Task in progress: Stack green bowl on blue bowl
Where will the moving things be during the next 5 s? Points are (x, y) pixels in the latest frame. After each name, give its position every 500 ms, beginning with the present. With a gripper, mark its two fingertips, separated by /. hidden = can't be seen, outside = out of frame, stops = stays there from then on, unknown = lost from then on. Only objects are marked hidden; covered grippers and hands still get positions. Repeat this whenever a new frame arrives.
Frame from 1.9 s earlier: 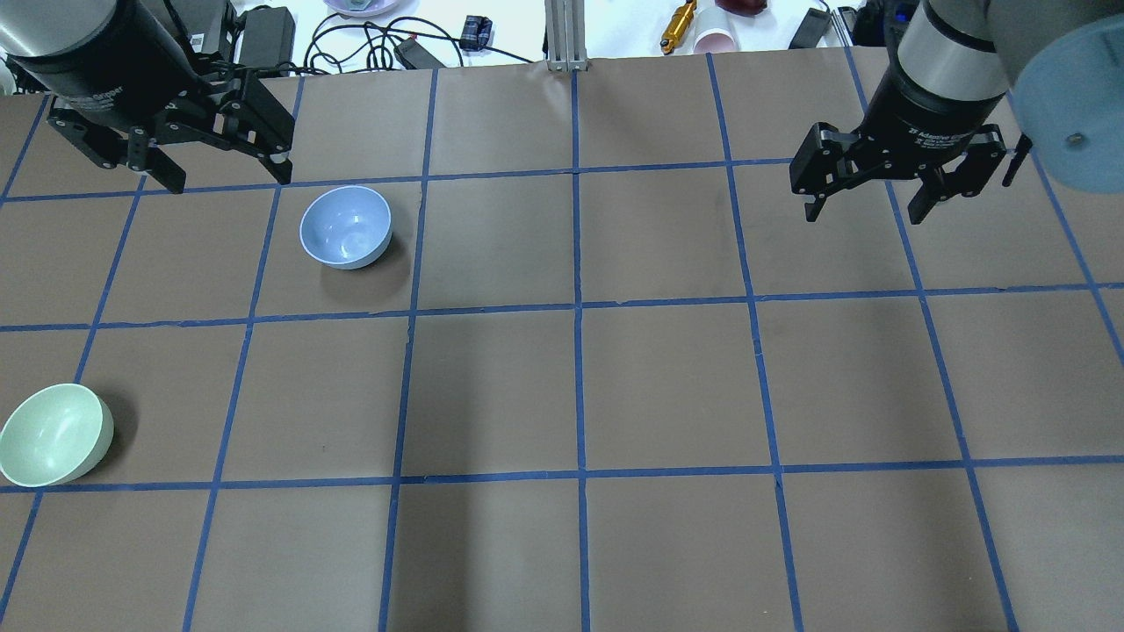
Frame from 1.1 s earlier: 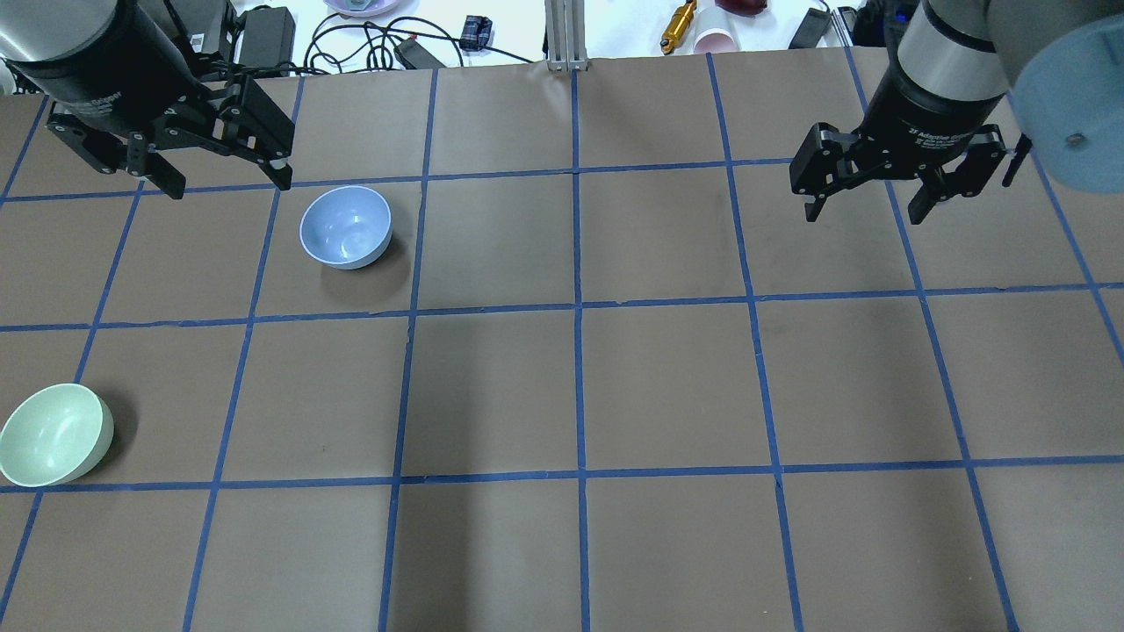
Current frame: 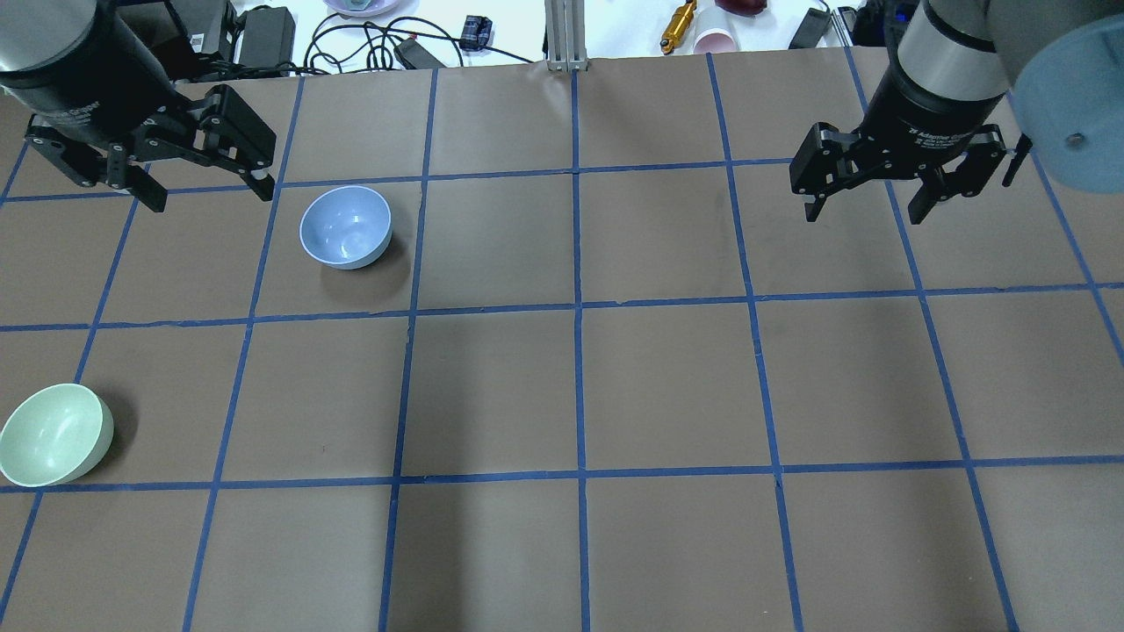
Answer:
left gripper: (160, 211)/(267, 198) (55, 270)/(150, 256) (15, 321)/(80, 304) (0, 387)/(30, 363) (0, 439)/(20, 410) (0, 464)/(38, 434) (2, 468)/(49, 437) (10, 472)/(60, 441) (21, 469)/(63, 443) (41, 459)/(62, 447) (47, 453)/(55, 448)

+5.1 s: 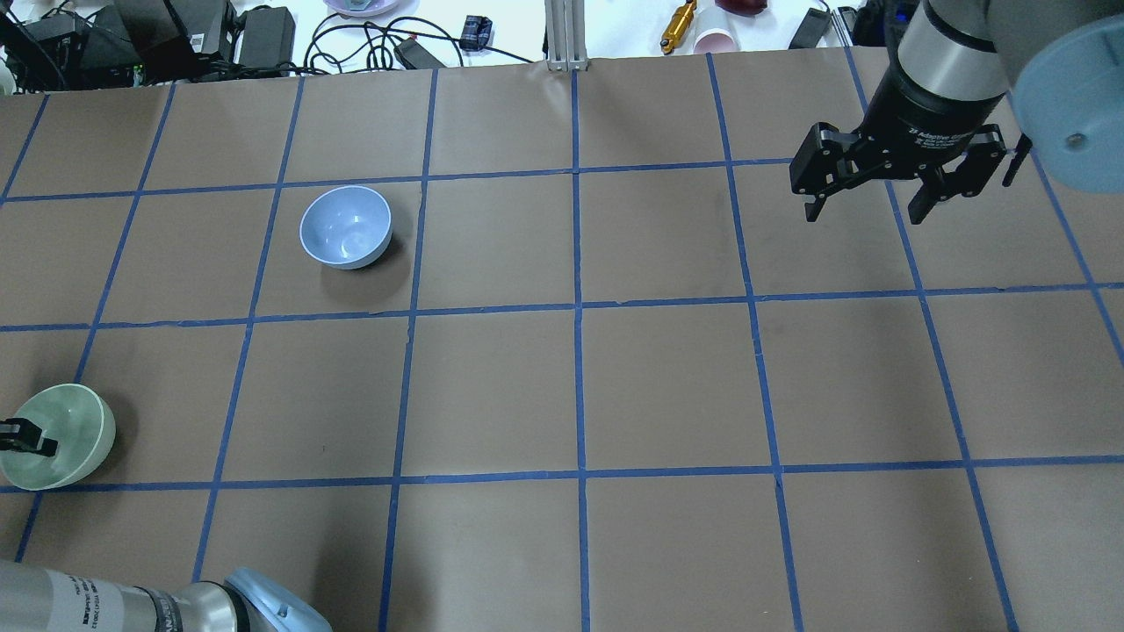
green bowl: (56, 437) (56, 437) (56, 438) (56, 439) (59, 440) (37, 416) (25, 354) (113, 263) (191, 222) (267, 187) (288, 182)
left gripper: (47, 453)/(54, 448) (47, 453)/(54, 448) (47, 454)/(54, 448) (47, 454)/(54, 449) (46, 455)/(53, 449) (11, 433)/(20, 426) (0, 370)/(4, 365) (87, 285)/(95, 278) (167, 248)/(175, 242) (246, 217)/(253, 211) (268, 211)/(275, 206)

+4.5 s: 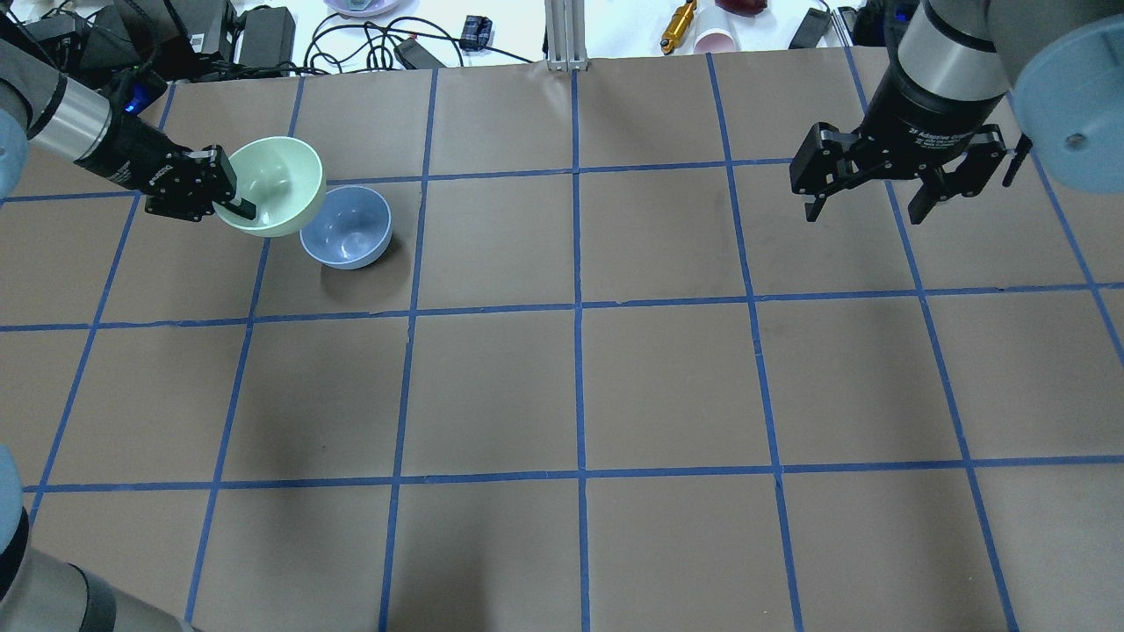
green bowl: (269, 186) (289, 182) (309, 178) (318, 186) (326, 192) (335, 208) (342, 219) stops
left gripper: (248, 216)/(255, 211) (268, 211)/(276, 206) (289, 206)/(296, 201) (298, 214)/(306, 209) (306, 221)/(314, 215) (292, 222)/(318, 204) (275, 219)/(321, 191) (254, 203)/(315, 177) (230, 190)/(305, 167) (223, 186)/(314, 168) (217, 194)/(318, 181)

